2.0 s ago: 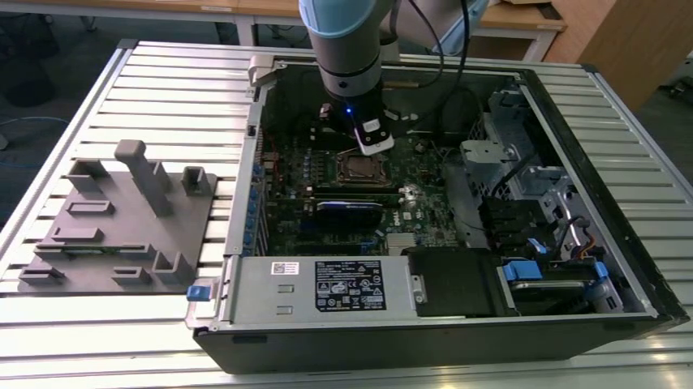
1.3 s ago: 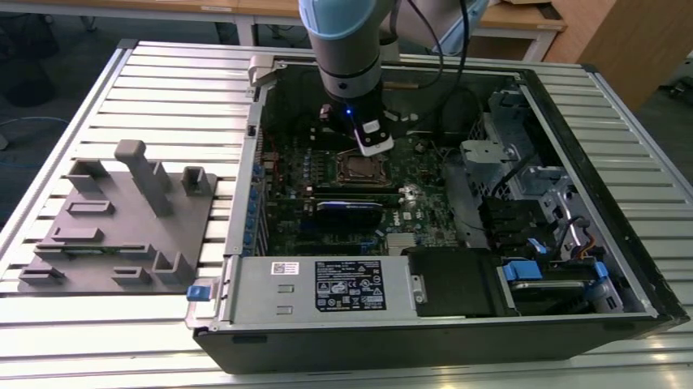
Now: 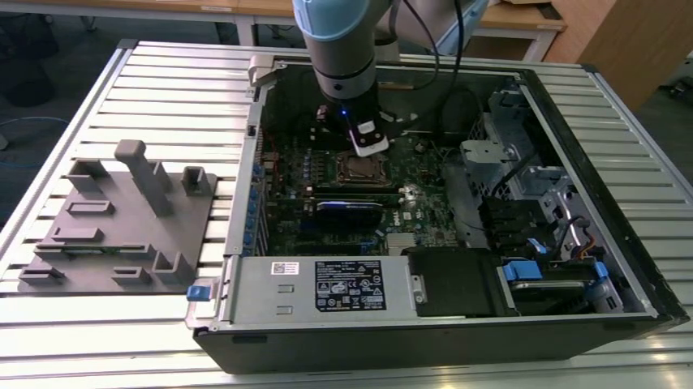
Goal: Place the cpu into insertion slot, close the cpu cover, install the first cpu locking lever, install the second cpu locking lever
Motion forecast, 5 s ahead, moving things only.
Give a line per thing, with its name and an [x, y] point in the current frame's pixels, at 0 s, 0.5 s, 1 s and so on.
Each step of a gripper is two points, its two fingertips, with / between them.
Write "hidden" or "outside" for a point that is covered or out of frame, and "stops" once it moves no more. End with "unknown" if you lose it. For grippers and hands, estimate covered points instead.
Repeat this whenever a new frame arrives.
gripper: [360, 151]/[360, 151] [360, 151]/[360, 151] [360, 151]/[360, 151] [360, 151]/[360, 151] [360, 149]/[360, 149] [361, 146]/[361, 146] [360, 144]/[360, 144] [360, 142]/[360, 142] [360, 139]/[359, 139] stops

